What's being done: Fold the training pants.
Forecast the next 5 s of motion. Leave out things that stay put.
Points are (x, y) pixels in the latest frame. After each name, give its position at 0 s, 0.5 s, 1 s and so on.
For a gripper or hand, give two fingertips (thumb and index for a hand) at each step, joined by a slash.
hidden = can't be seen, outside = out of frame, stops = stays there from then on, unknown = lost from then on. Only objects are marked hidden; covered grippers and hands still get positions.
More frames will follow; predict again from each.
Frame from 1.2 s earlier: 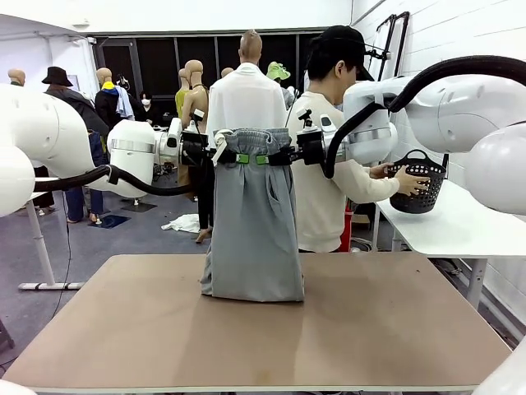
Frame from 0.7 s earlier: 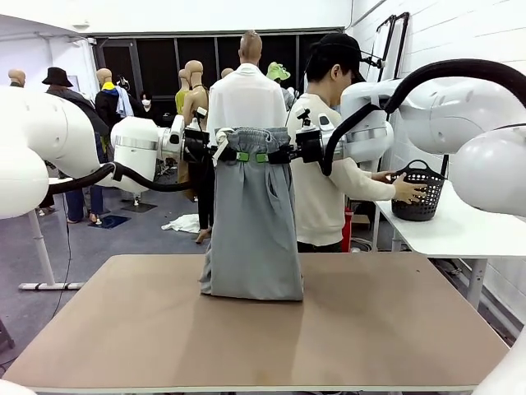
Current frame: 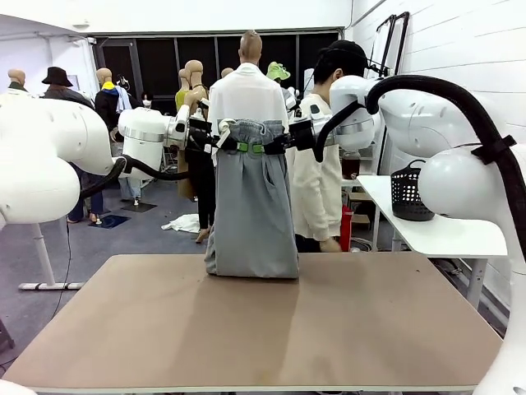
gray training pants: (252, 201) (251, 214) (251, 223) (251, 237) (251, 238) (252, 247) (252, 262) (252, 271) (251, 275) stops
hand on the right: (341, 251)/(338, 260) (343, 254)/(339, 263) (321, 256)/(317, 265) (331, 256)/(327, 264) (361, 238)/(359, 247) (362, 224)/(360, 232) outside outside outside outside outside
robot's left gripper: (249, 148)/(249, 148) (248, 164)/(247, 164) (249, 182)/(248, 182) (249, 199)/(249, 200) (249, 199)/(249, 200) (249, 217)/(249, 218) (250, 239)/(250, 240) (250, 252)/(250, 254) stops
robot's right gripper: (253, 149)/(253, 150) (250, 166)/(250, 167) (257, 186)/(256, 186) (259, 201)/(258, 201) (259, 200)/(259, 200) (260, 217)/(260, 216) (263, 239)/(263, 238) (264, 252)/(263, 251) (263, 250)/(262, 249) (258, 250)/(258, 249) (258, 251)/(258, 250)

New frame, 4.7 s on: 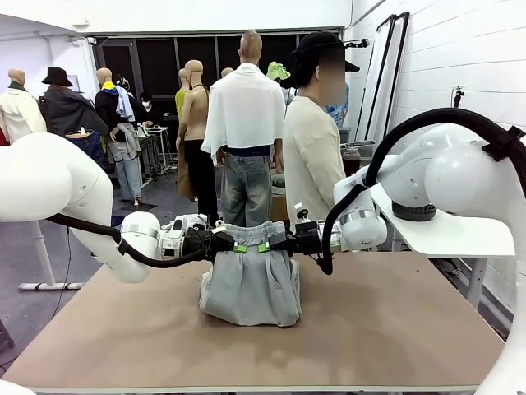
robot's left gripper: (247, 251)/(247, 253) (248, 251)/(247, 253) (248, 246)/(248, 248) (248, 252)/(247, 254) (250, 255)/(249, 257) (249, 259)/(249, 261) (250, 260)/(250, 262) (249, 262)/(248, 265) (233, 255)/(231, 268) (219, 249)/(214, 273) (210, 244)/(205, 268)
robot's right gripper: (258, 251)/(258, 250) (259, 251)/(258, 250) (259, 247)/(258, 246) (258, 252)/(257, 251) (260, 256)/(260, 254) (260, 259)/(259, 257) (261, 260)/(260, 259) (261, 263)/(260, 261) (280, 265)/(274, 254) (294, 264)/(283, 247) (296, 260)/(286, 243)

